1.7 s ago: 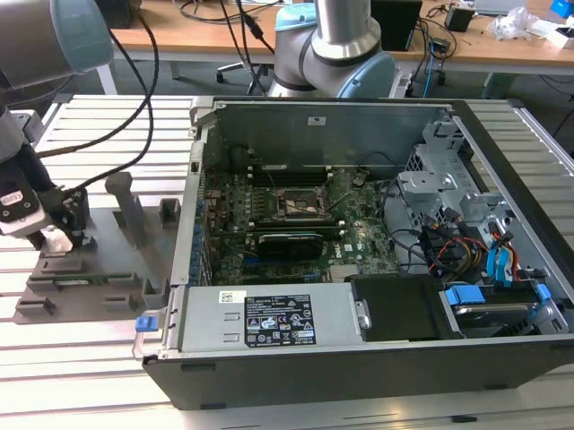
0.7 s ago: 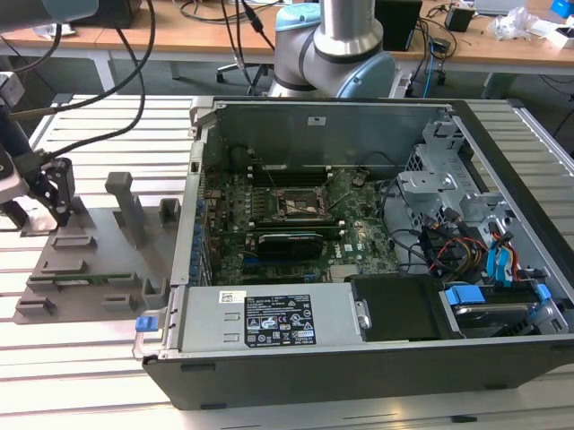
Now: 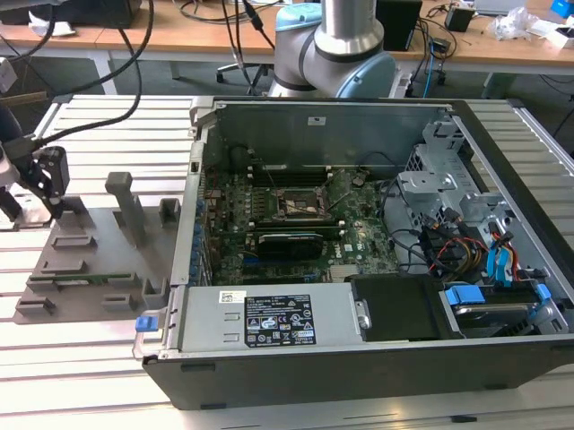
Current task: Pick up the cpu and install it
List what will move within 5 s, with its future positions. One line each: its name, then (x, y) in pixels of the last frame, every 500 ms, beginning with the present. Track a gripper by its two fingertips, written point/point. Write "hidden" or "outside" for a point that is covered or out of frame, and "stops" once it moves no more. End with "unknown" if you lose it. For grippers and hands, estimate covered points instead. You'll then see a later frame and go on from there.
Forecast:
silver square CPU: (32, 214) (28, 210) (24, 204) (19, 197) (14, 190) (9, 183) (4, 176) hidden hidden hidden hidden
gripper: (70, 227)/(36, 230) (67, 223)/(33, 226) (63, 218)/(28, 221) (60, 213)/(24, 216) (57, 209)/(21, 212) (52, 202)/(15, 205) (47, 196)/(10, 199) (44, 192)/(6, 194) (40, 186)/(1, 189) (34, 179)/outside (29, 172)/outside

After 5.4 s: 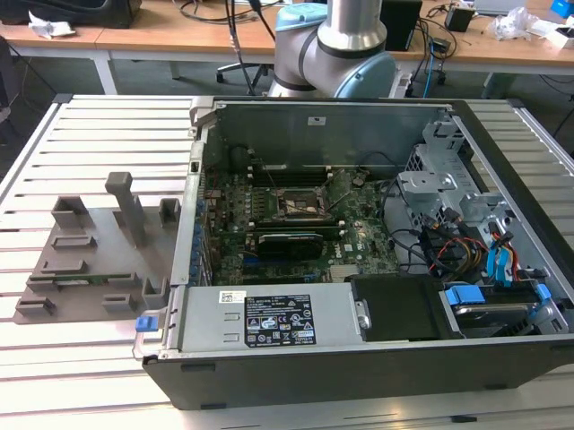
silver square CPU: hidden hidden hidden hidden hidden (1, 122) (8, 122) (32, 127) (52, 127) (70, 127) (88, 127)
gripper: (24, 166)/outside (20, 160)/outside (19, 152)/outside (20, 150)/outside (29, 150)/outside (44, 151)/(2, 154) (59, 153)/(18, 156) (80, 156)/(39, 158) (97, 156)/(56, 159) (115, 156)/(75, 158) (132, 156)/(92, 158)

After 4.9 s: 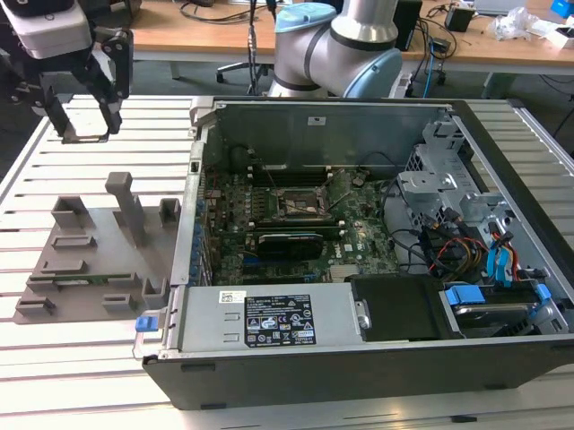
silver square CPU: (85, 127) (100, 128) (115, 128) (131, 129) (147, 129) (161, 129) (174, 129) (191, 130) (209, 130) (228, 131) (242, 132)
gripper: (127, 156)/(87, 158) (142, 156)/(102, 158) (153, 156)/(114, 158) (166, 156)/(127, 158) (182, 156)/(144, 158) (193, 156)/(155, 158) (206, 156)/(168, 158) (225, 156)/(187, 159) (240, 156)/(203, 159) (256, 157)/(219, 159) (265, 157)/(228, 160)

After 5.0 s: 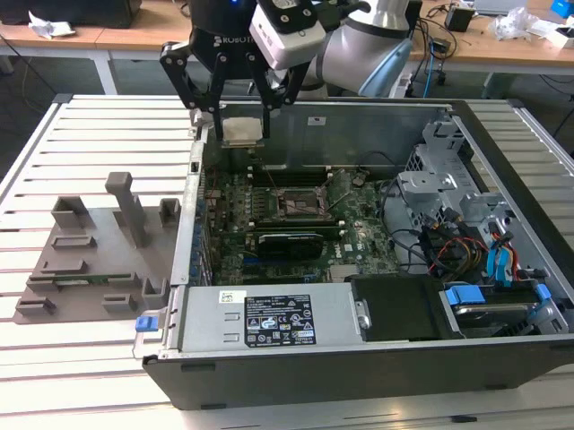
silver square CPU: (242, 132) (252, 132) (264, 133) (275, 134) (284, 135) (295, 136) (307, 136) (318, 137) (330, 138) (340, 140) (345, 142)
gripper: (265, 157)/(228, 160) (275, 158)/(239, 160) (285, 159)/(249, 161) (294, 159)/(258, 161) (303, 159)/(267, 161) (314, 159)/(279, 162) (322, 160)/(287, 162) (332, 160)/(297, 162) (343, 161)/(308, 163) (354, 161)/(320, 163) (353, 163)/(321, 165)

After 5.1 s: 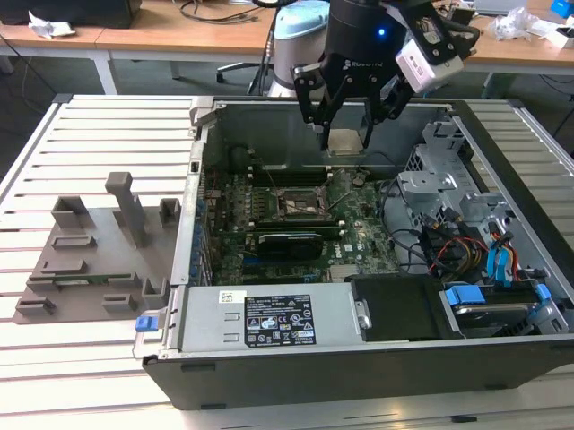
silver square CPU: (344, 142) (341, 144) (339, 145) (338, 147) (337, 150) (337, 151) (337, 153) (336, 154) stops
gripper: (353, 163)/(320, 166) (350, 163)/(318, 165) (348, 164)/(316, 167) (347, 166)/(316, 169) (347, 168)/(316, 170) (347, 169)/(315, 171) (346, 171)/(315, 173) (346, 172)/(315, 174) (345, 173)/(315, 176) stops

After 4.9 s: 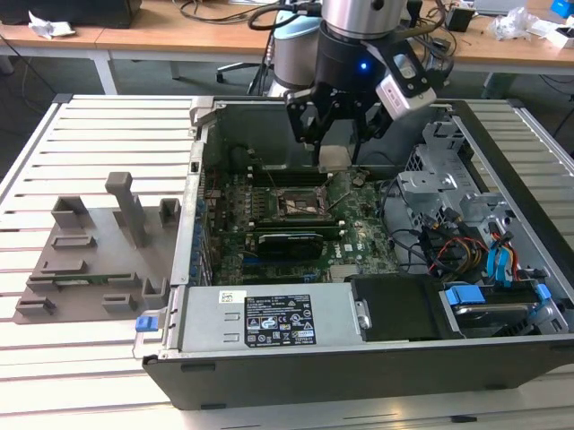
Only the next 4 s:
silver square CPU: (335, 158) (332, 160) (326, 160) (322, 161) (319, 161) (318, 162) (317, 163) stops
gripper: (344, 176)/(313, 178) (340, 177)/(310, 179) (335, 177)/(305, 179) (331, 176)/(302, 178) (328, 176)/(299, 178) (326, 176)/(298, 178) stops

